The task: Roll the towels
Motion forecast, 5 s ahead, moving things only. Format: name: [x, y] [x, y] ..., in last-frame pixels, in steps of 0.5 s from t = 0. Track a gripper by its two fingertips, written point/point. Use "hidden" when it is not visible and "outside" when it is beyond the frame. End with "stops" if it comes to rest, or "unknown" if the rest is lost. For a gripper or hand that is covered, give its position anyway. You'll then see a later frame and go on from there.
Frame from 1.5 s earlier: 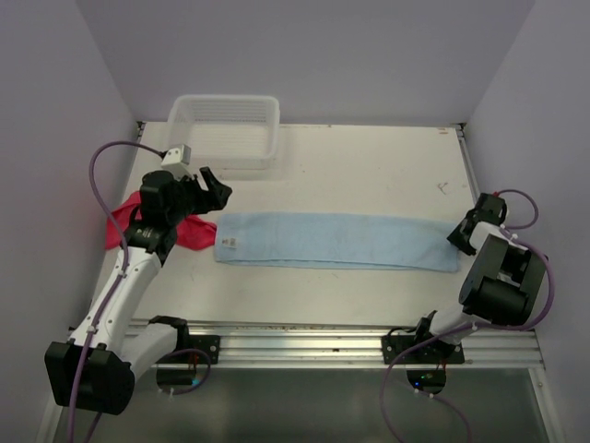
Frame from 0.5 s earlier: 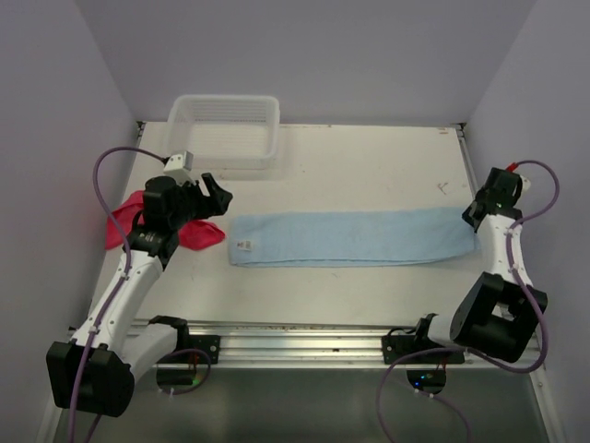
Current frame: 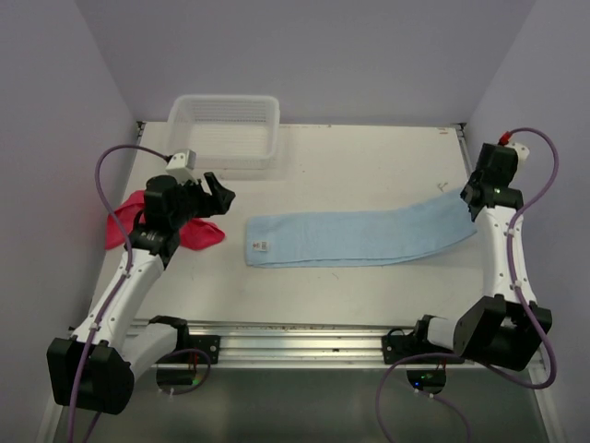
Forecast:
light blue towel: [362, 235] [346, 235] [329, 234] [316, 234] [305, 236] [295, 236] stops
robot's left gripper: [211, 195]/[233, 194] [205, 193]/[229, 193] [205, 194]/[229, 194] [205, 194]/[229, 194] [205, 194]/[230, 194] [206, 194]/[231, 195] [208, 195]/[232, 195] [208, 195]/[232, 196] [208, 195]/[232, 196] [226, 199]/[249, 200] [302, 178]/[324, 183]
robot's right gripper: [478, 196]/[479, 196] [419, 184]/[420, 185] [351, 185]/[352, 185] [295, 190]/[296, 190] [272, 205]/[272, 205] [258, 202]/[259, 202] [250, 219]/[250, 219] [239, 226]/[246, 227] [281, 205]/[289, 208] [351, 227]/[359, 231] [350, 248]/[359, 253]

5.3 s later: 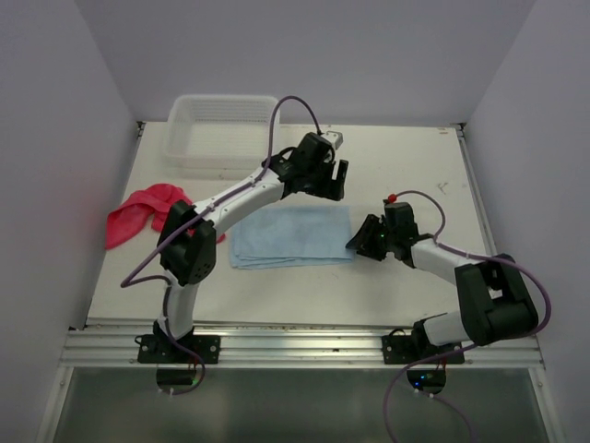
light blue towel: [292, 237] [292, 237] [292, 237] [292, 237] [297, 238] [302, 239] [307, 238] [303, 239] [298, 239] [291, 240] [285, 240]
robot's left gripper: [320, 190]/[343, 196] [336, 199]/[357, 204] [338, 213]/[356, 216] [340, 216]/[353, 218] [343, 215]/[349, 216] [347, 215]/[349, 215] [357, 209]/[358, 209] [351, 209]/[351, 209] [348, 207]/[348, 207] [342, 210]/[342, 210] [336, 208]/[336, 208]
robot's right gripper: [347, 245]/[357, 250] [346, 248]/[349, 250] [345, 248]/[347, 249] [346, 249]/[347, 249] [350, 250]/[351, 250] [355, 249]/[356, 249] [365, 247]/[366, 247] [361, 245]/[362, 245] [355, 245]/[356, 245] [350, 248]/[351, 248] [346, 246]/[347, 246]

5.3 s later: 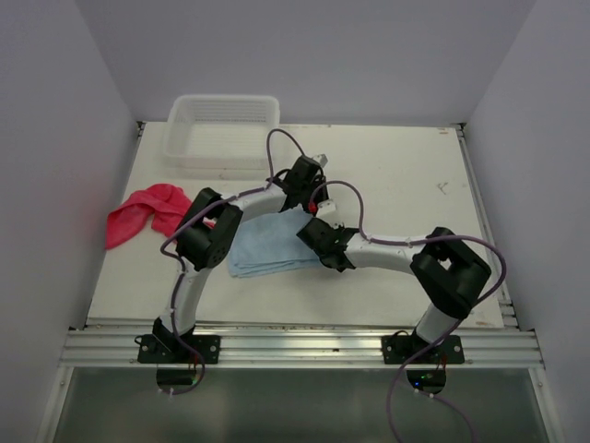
robot's left gripper: [332, 210]/[332, 210] [325, 214]/[325, 214] [320, 210]/[320, 210] [318, 210]/[318, 210] [317, 210]/[317, 210] [316, 210]/[316, 210] [314, 211]/[316, 211] [307, 189]/[316, 188] [310, 190]/[319, 189] stops
robot's right gripper: [342, 247]/[343, 247] [339, 248]/[341, 248] [333, 249]/[344, 245] [348, 241]/[355, 243] [334, 239]/[340, 243] [329, 242]/[335, 245] [332, 244]/[332, 244] [342, 244]/[342, 244] [343, 241]/[343, 241] [339, 243]/[339, 243] [330, 245]/[330, 245]

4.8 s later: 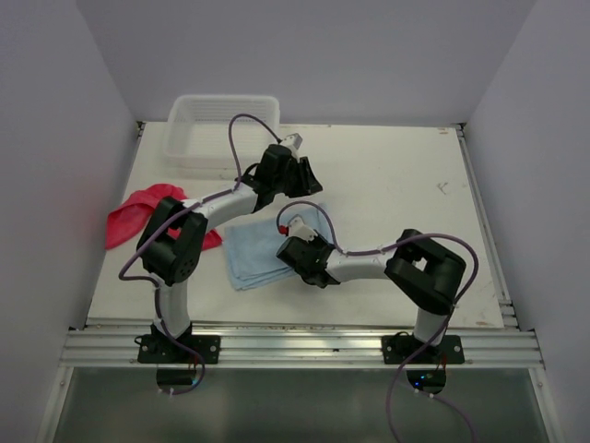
robot's left gripper: [312, 189]/[321, 188] [319, 193]/[327, 193] [326, 205]/[333, 204] [322, 217]/[329, 216] [319, 219]/[326, 219] stops
robot's right gripper: [332, 245]/[332, 245] [329, 244]/[329, 244] [329, 243]/[329, 243] [329, 244]/[329, 244] [331, 246]/[332, 245] [331, 250]/[340, 243] [329, 259]/[343, 250] [331, 258]/[348, 252] [340, 248]/[350, 251] [333, 248]/[341, 252] [334, 252]/[335, 253]

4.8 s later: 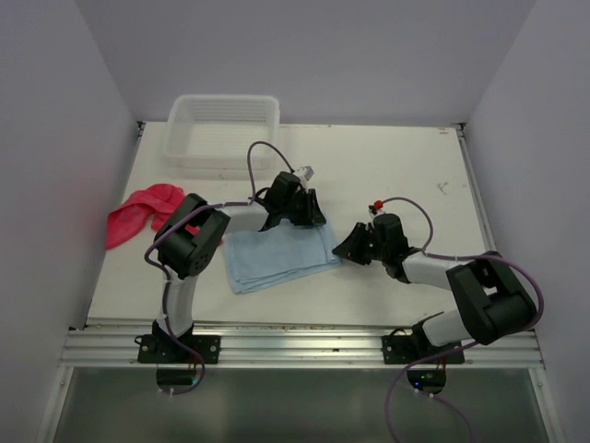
robot's left gripper: [318, 221]/[324, 221] [315, 220]/[322, 220] [314, 212]/[321, 212] [316, 205]/[323, 204] [317, 201]/[323, 200] [317, 209]/[324, 208] [316, 222]/[323, 222] stops
robot's right gripper: [333, 251]/[336, 252] [336, 253]/[336, 253] [342, 255]/[342, 255] [342, 247]/[342, 247] [333, 249]/[333, 249] [327, 252]/[327, 252] [326, 252]/[326, 252] [323, 250]/[326, 247] [333, 248]/[346, 244] [329, 246]/[344, 248] [326, 252]/[333, 253]

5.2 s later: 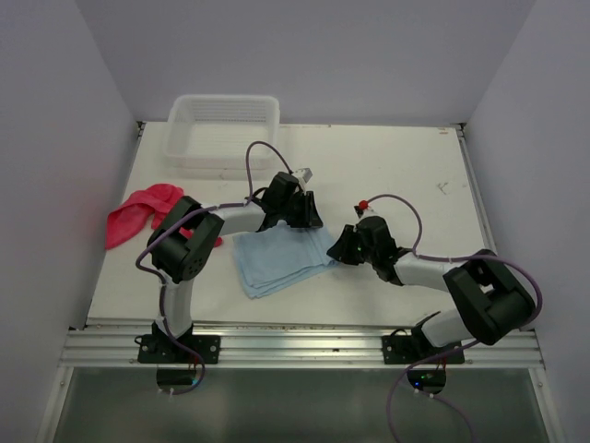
light blue towel: [285, 257] [297, 252] [294, 252] [289, 254] [288, 256] stops
robot's left gripper: [315, 224]/[321, 224] [312, 203]/[321, 203] [312, 198]/[320, 197] [312, 201]/[320, 200] [310, 216]/[318, 216] stops
robot's right gripper: [328, 252]/[331, 252] [342, 247]/[343, 247] [334, 245]/[336, 245] [325, 249]/[326, 248] [321, 251]/[322, 250] [320, 253]/[322, 251] [314, 251]/[328, 244] [331, 246]/[347, 243] [324, 245]/[340, 246] [324, 250]/[334, 250] [330, 250]/[332, 249]

